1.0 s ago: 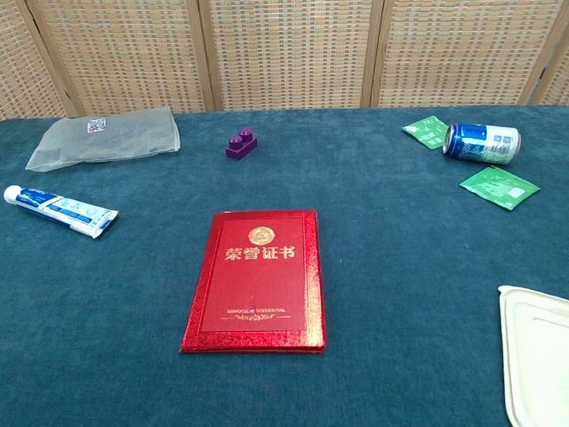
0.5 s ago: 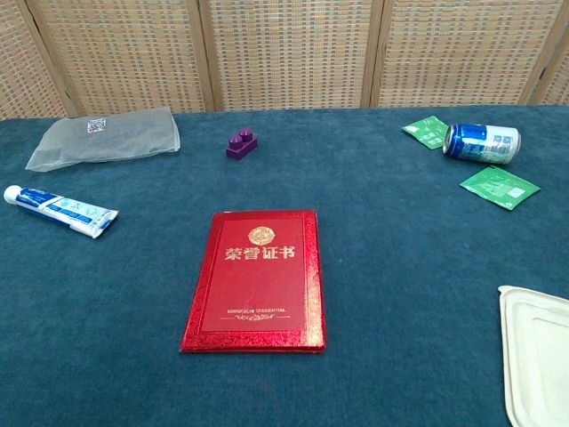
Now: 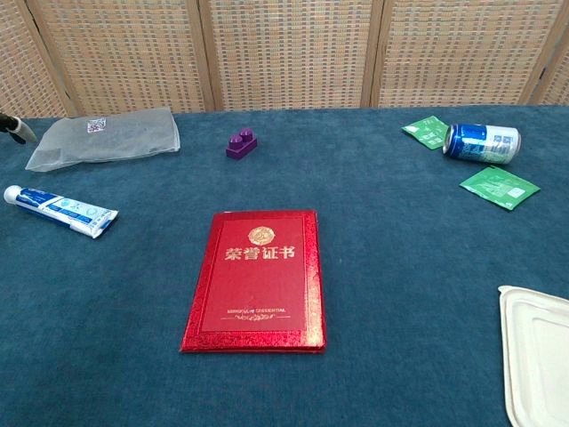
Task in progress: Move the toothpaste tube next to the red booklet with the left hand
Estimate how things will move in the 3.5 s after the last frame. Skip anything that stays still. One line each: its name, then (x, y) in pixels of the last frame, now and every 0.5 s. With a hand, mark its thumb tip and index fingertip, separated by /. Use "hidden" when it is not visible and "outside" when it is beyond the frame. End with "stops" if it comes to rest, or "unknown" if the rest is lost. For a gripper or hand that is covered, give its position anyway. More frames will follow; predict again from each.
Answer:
blue and white toothpaste tube: (62, 210) (62, 210) (65, 204) (79, 173) (201, 123) (260, 171) (267, 188) (267, 189)
left robot hand: (0, 192)/(36, 141) (29, 217)/(68, 181) (53, 216)/(76, 191) (81, 181)/(90, 160) (201, 132)/(206, 109) (261, 179)/(265, 158) (259, 190)/(275, 164) (239, 153)/(269, 78)

